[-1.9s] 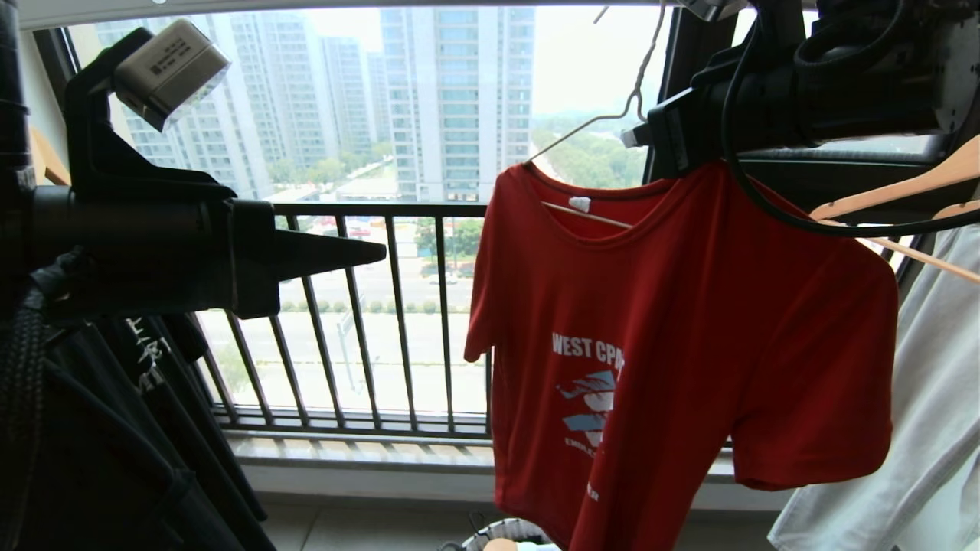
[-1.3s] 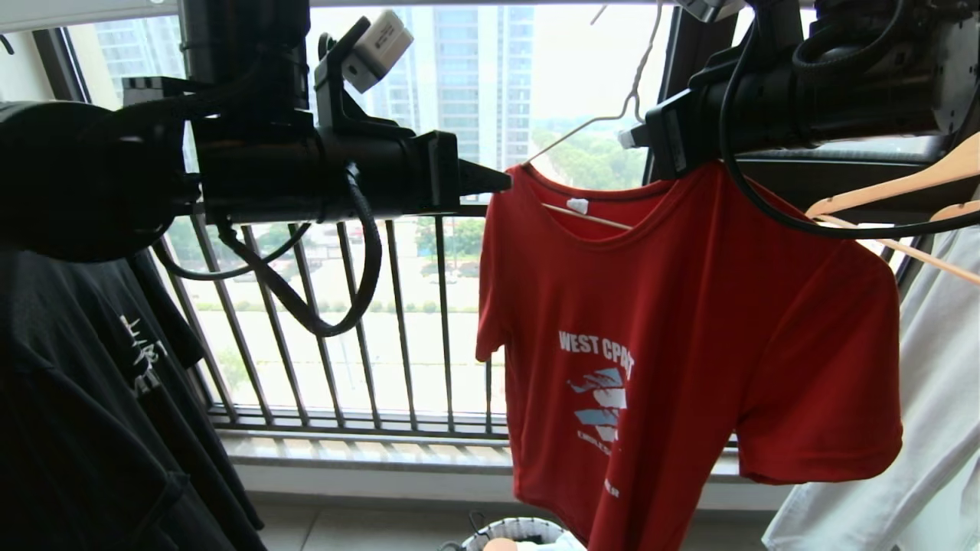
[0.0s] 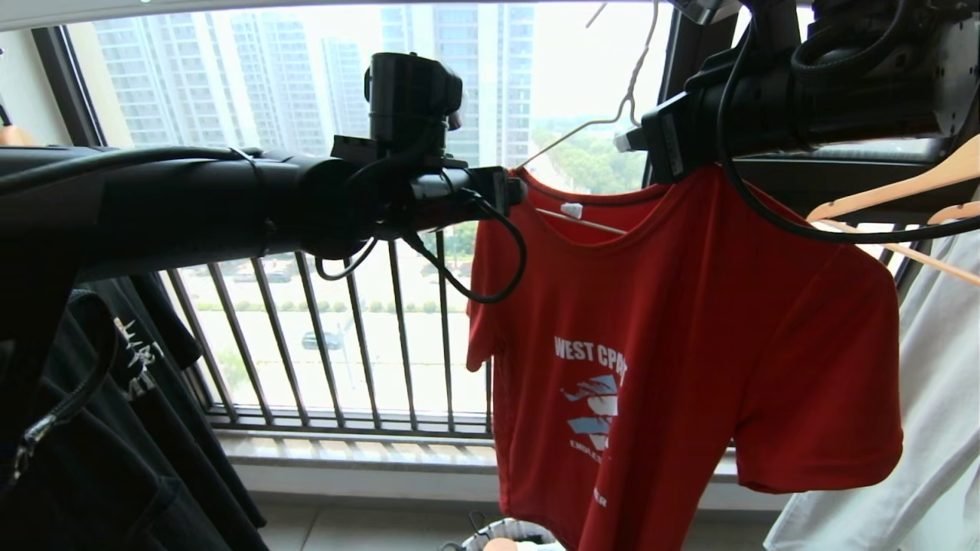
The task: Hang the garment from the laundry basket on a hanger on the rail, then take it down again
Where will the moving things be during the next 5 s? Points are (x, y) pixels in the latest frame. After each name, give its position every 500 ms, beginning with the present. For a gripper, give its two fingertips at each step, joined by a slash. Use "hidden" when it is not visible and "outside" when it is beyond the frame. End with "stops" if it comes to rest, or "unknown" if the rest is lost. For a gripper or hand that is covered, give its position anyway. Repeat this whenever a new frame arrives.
red T-shirt: (674, 350) (675, 350) (672, 352) (670, 352) (670, 351) (665, 352) (658, 351) stops
robot's left gripper: (455, 191)/(527, 185) (455, 189)/(527, 182) (461, 191)/(534, 184) (467, 200)/(540, 193) (457, 196)/(528, 188) (478, 191)/(504, 188) (513, 172)/(515, 172) (550, 152)/(553, 152) (549, 151)/(566, 148) (519, 159)/(585, 149) (446, 158)/(506, 147)

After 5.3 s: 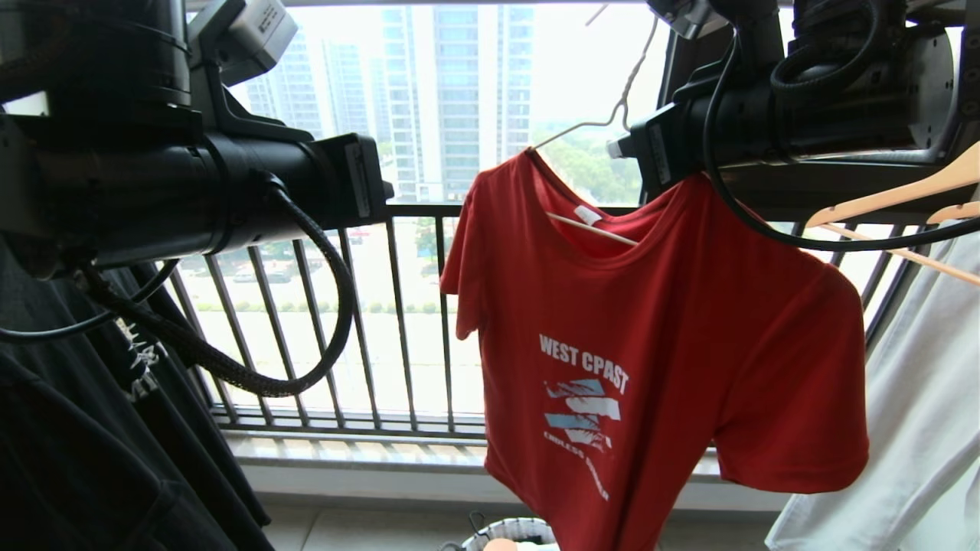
red T-shirt: (651, 346) (644, 347) (655, 341) (642, 338) (631, 335) (636, 338) (640, 340) (645, 342) (655, 346) (665, 349) (671, 354)
robot's left gripper: (388, 185)/(399, 183) (359, 188)/(362, 187) (365, 193)/(369, 193) (369, 195)/(372, 195) (368, 195)/(372, 195) (370, 196)/(373, 195) (371, 196)/(375, 195) (370, 193)/(374, 192) (370, 190)/(373, 190) (369, 189)/(372, 189) (362, 231)/(365, 231)
robot's right gripper: (614, 159)/(618, 157) (605, 171)/(636, 153) (621, 212)/(679, 177) (658, 239)/(724, 198) (704, 264)/(770, 223) (761, 324)/(820, 280) (813, 383)/(845, 350) (831, 386)/(832, 385) (826, 412)/(827, 411) (817, 415)/(839, 391) (882, 433)/(930, 378)

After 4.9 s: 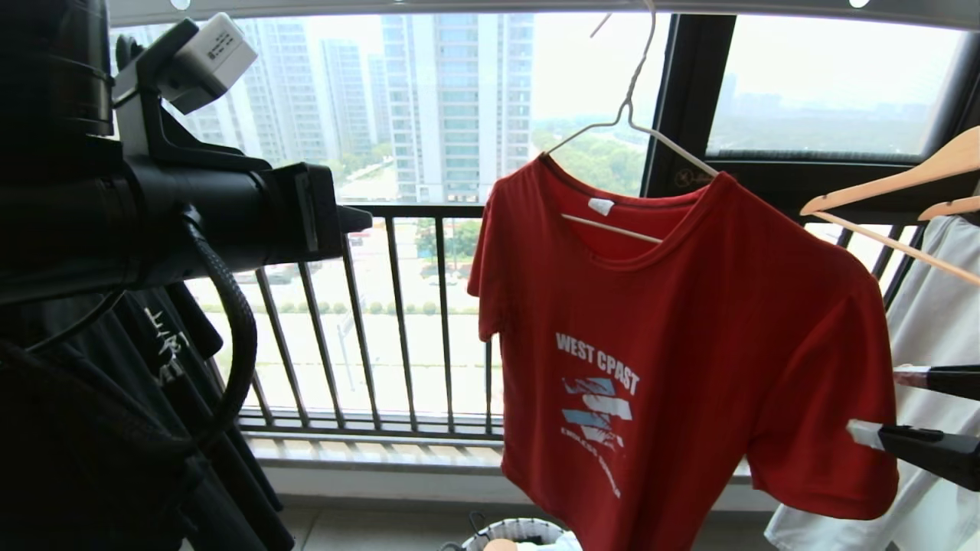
red T-shirt: (672, 352) (667, 360) (661, 367) (673, 366) (666, 363) (655, 362) (648, 364) (640, 365) (621, 369) stops
white wire hanger: (639, 168) (631, 173) (623, 178) (626, 178) (624, 178) (621, 178) (620, 179) (613, 178) stops
robot's left gripper: (366, 214)/(370, 214) (342, 280)/(345, 280) (197, 331)/(200, 331) outside outside outside stops
robot's right gripper: (854, 428)/(895, 380) outside outside outside outside outside outside outside outside stops

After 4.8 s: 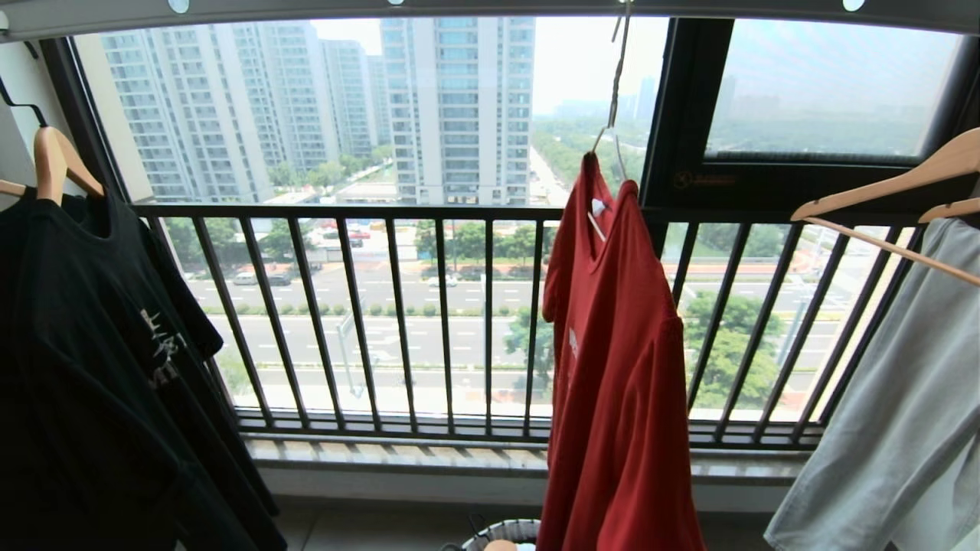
red T-shirt: (617, 370) (611, 373) (595, 387) (578, 401) (570, 404) (569, 404) (570, 402) (570, 399) (566, 398) stops
white wire hanger: (609, 178) (612, 178) (605, 201) (596, 227) (593, 234) stops

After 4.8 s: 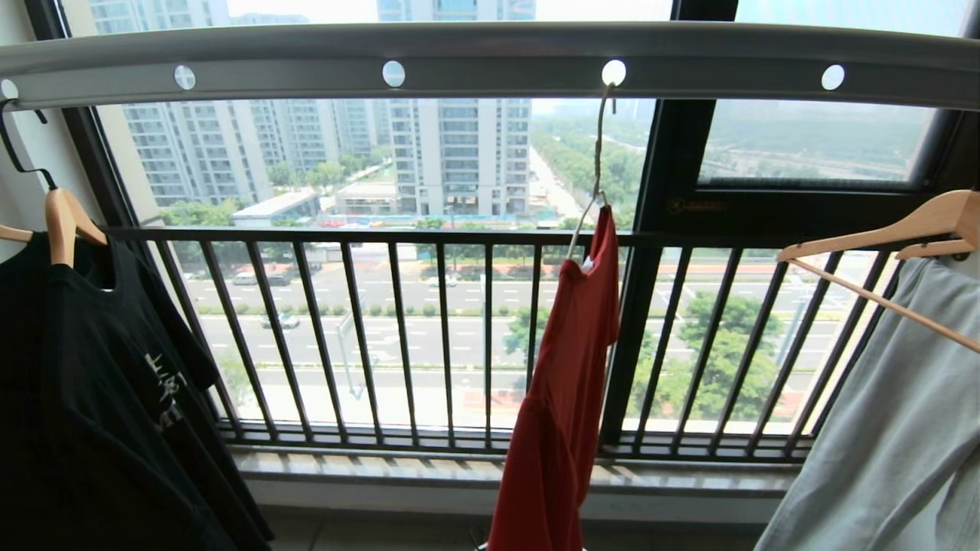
red T-shirt: (559, 398) (562, 398) (564, 398) (568, 396) (570, 395) (560, 398) (560, 398) (566, 398) (590, 398) (610, 395) (622, 391)
white wire hanger: (590, 234) (592, 234) (595, 233) (597, 232) (597, 231) (593, 234) (591, 236) (595, 234) (603, 234) stops
robot's right gripper: outside outside outside (861, 168)/(862, 169) (711, 218)/(719, 218) (608, 208)/(672, 211) (573, 215)/(661, 213) (579, 221)/(676, 215) (598, 215)/(701, 207) (585, 204)/(682, 197) (590, 204)/(657, 199)

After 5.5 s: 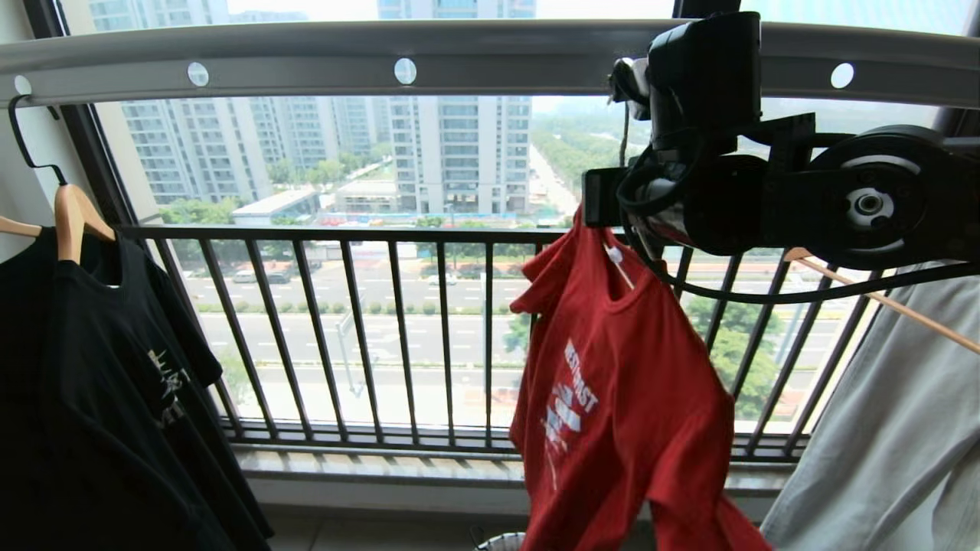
red T-shirt: (628, 395) (651, 391) (671, 385) (680, 375) (675, 372) (681, 401) (687, 429) (677, 441) (656, 441) (635, 441) (631, 433)
white wire hanger: (622, 228) (634, 223) (648, 215) (660, 198) (664, 192) (663, 239) (662, 287) (649, 311) (627, 318) (606, 326) (597, 314)
robot's left gripper: outside outside outside outside outside outside outside outside outside (86, 467)/(89, 469) (390, 330)/(393, 331)
robot's right gripper: (612, 194)/(616, 194) (618, 184)/(622, 184) (633, 180)/(638, 180) (633, 151)/(638, 151) (646, 140)/(651, 141) (657, 248)/(661, 246) (645, 274)/(648, 273) (617, 273)/(620, 271) (591, 285)/(594, 284) (584, 289)/(587, 288) (583, 274)/(586, 273)

